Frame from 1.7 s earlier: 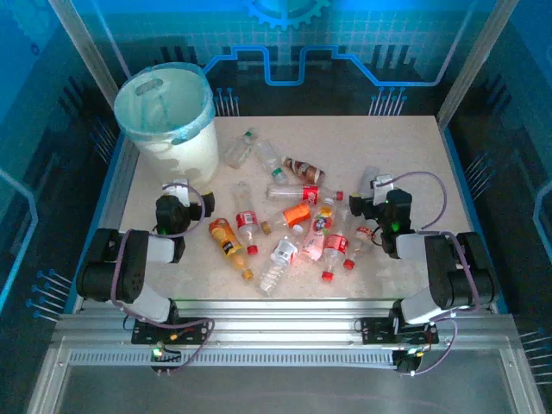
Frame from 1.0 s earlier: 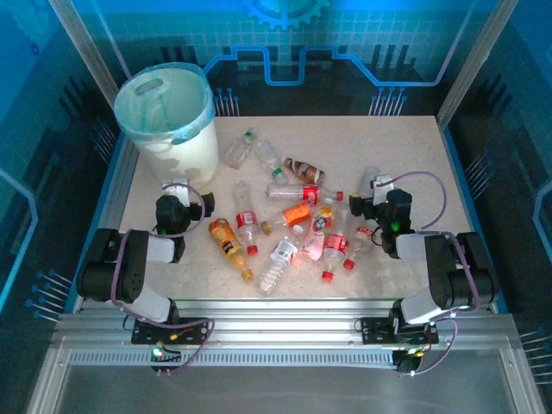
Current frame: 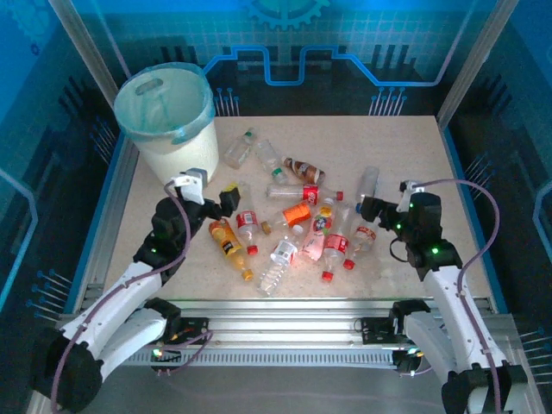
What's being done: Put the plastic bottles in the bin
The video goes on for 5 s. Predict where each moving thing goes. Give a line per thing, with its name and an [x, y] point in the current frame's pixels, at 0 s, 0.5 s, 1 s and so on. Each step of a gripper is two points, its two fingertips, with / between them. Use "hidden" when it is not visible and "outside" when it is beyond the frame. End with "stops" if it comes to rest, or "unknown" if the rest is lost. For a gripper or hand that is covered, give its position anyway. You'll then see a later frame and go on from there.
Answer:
clear bottle with red-gold label: [363, 235] [363, 235] [366, 234] [373, 232] [380, 230] [362, 213] [331, 208] [315, 212] [296, 190] [223, 117] [173, 82]
robot's left gripper: [203, 176]/[234, 183] [253, 185]/[277, 202] [257, 190]/[280, 206] [255, 189]/[279, 205] [255, 186]/[280, 200] [277, 162]/[302, 173] [304, 177]/[320, 184] [309, 182]/[321, 188] [304, 179]/[315, 181] [201, 89]/[217, 85] [119, 48]/[136, 37]
robot's right gripper: [368, 200]/[396, 207] [359, 232]/[383, 243] [357, 238]/[380, 250] [361, 241]/[378, 250] [366, 239]/[382, 247] [352, 225]/[367, 229] [320, 229]/[333, 223] [307, 235]/[318, 225] [303, 224]/[323, 209] [276, 153]/[304, 140] [194, 158]/[222, 145]

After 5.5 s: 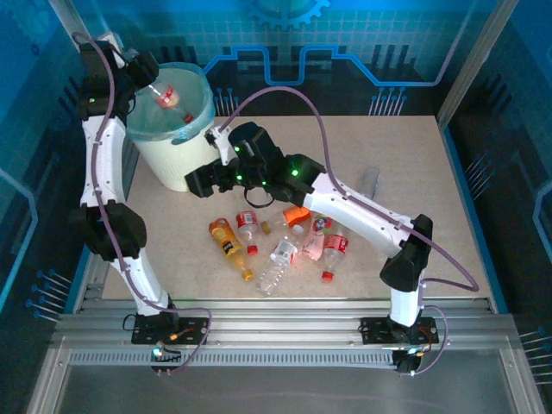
clear cola bottle with red label: [337, 239] [337, 239] [337, 239] [337, 239] [337, 239] [337, 239] [336, 238] [335, 237] [340, 237] [345, 237] [349, 231]
robot's left gripper: [132, 71]/[148, 62] [151, 93]/[174, 84] [145, 87]/[168, 78] [167, 58]/[197, 56] [278, 122]/[305, 139] [320, 200]/[341, 221] [316, 207]/[336, 228] [318, 203]/[339, 224] [315, 207]/[335, 229] [311, 207]/[333, 227] [305, 198]/[329, 212]
robot's right gripper: [190, 179]/[217, 164] [201, 186]/[228, 171] [213, 180]/[241, 165] [253, 165]/[283, 156] [315, 198]/[345, 194] [335, 247]/[361, 246] [333, 247]/[357, 250] [326, 244]/[350, 248] [330, 251]/[354, 256] [337, 252]/[354, 256] [344, 247]/[360, 250]

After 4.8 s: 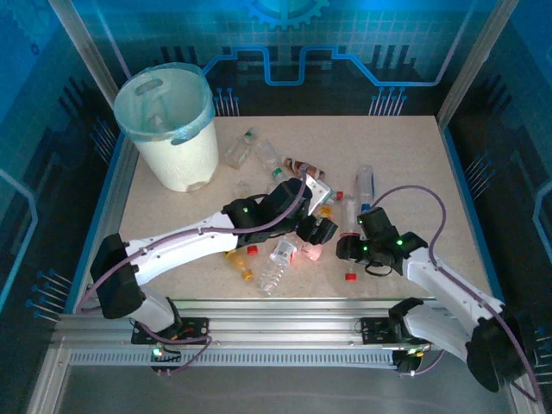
clear cola bottle with red label: [349, 235] [348, 224] [331, 219] [315, 215] [276, 188] [196, 115] [152, 77] [144, 80] [155, 99] hidden hidden
robot's left gripper: [309, 206]/[332, 224] [305, 191]/[330, 201] [318, 188]/[338, 195] [315, 191]/[329, 195] [269, 168]/[285, 170] [162, 80]/[185, 78] [124, 62]/[144, 54] [112, 61]/[133, 53] [130, 86]/[153, 77] [131, 87]/[157, 77] [161, 72]/[189, 66]
robot's right gripper: [341, 250]/[359, 253] [341, 243]/[357, 243] [325, 238]/[337, 232] [315, 242]/[329, 233] [288, 221]/[311, 201] [217, 150]/[243, 125] [166, 113]/[192, 96] [171, 132]/[196, 121] [177, 135]/[201, 125] [179, 133]/[204, 124] [201, 130]/[228, 121]

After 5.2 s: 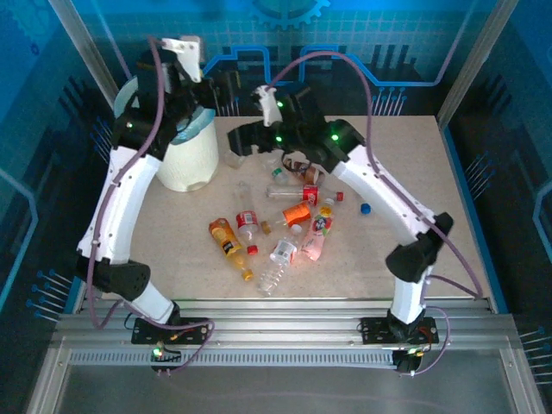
clear bottle with blue cap: [366, 187] [366, 187] [366, 187] [366, 187] [366, 187] [366, 187] [369, 186] [354, 173] [319, 179] [292, 186] [279, 190]
robot's left gripper: [200, 73]/[230, 75] [279, 142]/[303, 157] [319, 187]/[340, 201] [343, 182]/[365, 191] [346, 179]/[368, 184] [344, 176]/[366, 179] [335, 169]/[358, 171] [311, 151]/[335, 152] [284, 148]/[308, 150] [266, 169]/[289, 172] [269, 170]/[284, 171]
robot's right gripper: [232, 139]/[259, 130] [305, 184]/[331, 182] [348, 195]/[374, 199] [360, 181]/[385, 187] [357, 185]/[377, 189] [359, 186]/[374, 188] [362, 184]/[377, 187] [346, 171]/[361, 171] [306, 182]/[318, 178] [286, 189]/[297, 180] [275, 196]/[286, 184]

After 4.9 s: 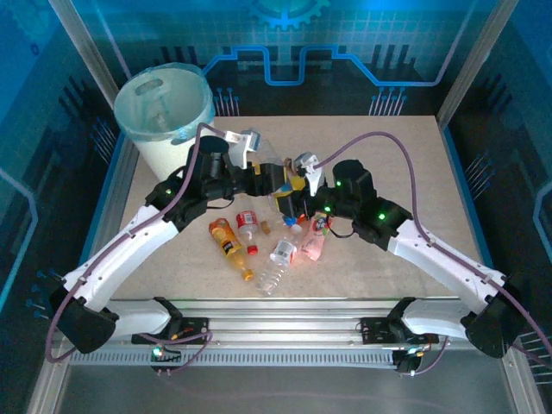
clear bottle with blue cap: [280, 190] [271, 185] [235, 149] [177, 88] [145, 95] hidden hidden hidden hidden hidden hidden
robot's left gripper: [268, 170]/[286, 173] [261, 169]/[277, 170] [221, 134]/[239, 132] [153, 69]/[172, 63] [118, 85]/[134, 75] [148, 101]/[165, 91] [161, 109]/[183, 98] [152, 100]/[175, 89] [161, 82]/[188, 75] [230, 105]/[258, 114] [294, 152]/[316, 170]
robot's right gripper: [275, 196]/[286, 185] [270, 196]/[291, 176] [270, 194]/[293, 171] [214, 157]/[240, 138] [178, 141]/[203, 130] [183, 155]/[207, 146] [191, 153]/[217, 144] [194, 149]/[220, 140] [217, 152]/[246, 142] [280, 166]/[308, 161] [303, 221]/[330, 217]

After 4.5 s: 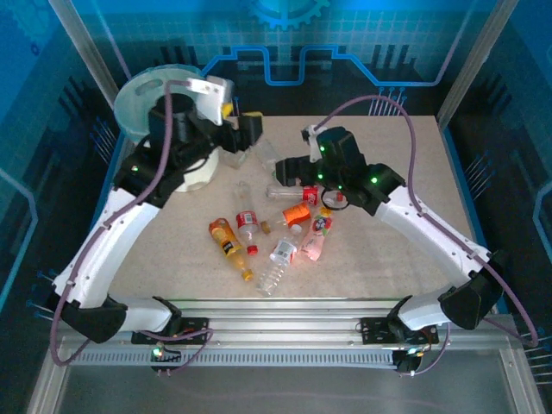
pink labelled bottle: [318, 231] [318, 231] [318, 231] [320, 232] [326, 235] [328, 235] [326, 230] [323, 226] [327, 224] [330, 223] [332, 203]
robot's left gripper: [231, 106]/[259, 115] [294, 153]/[317, 172] [314, 205]/[331, 223] [302, 208]/[323, 222] [285, 204]/[309, 215] [272, 199]/[297, 206] [272, 199]/[297, 206] [272, 200]/[297, 206] [272, 200]/[297, 206] [271, 199]/[296, 205] [286, 172]/[311, 179]
robot's right gripper: [280, 167]/[308, 162] [303, 222]/[330, 217] [315, 244]/[342, 243] [308, 246]/[335, 246] [304, 240]/[332, 240] [305, 237]/[334, 238] [308, 240]/[338, 242] [305, 232]/[332, 238] [308, 235]/[329, 241] [318, 235]/[334, 239] [322, 225]/[336, 222]

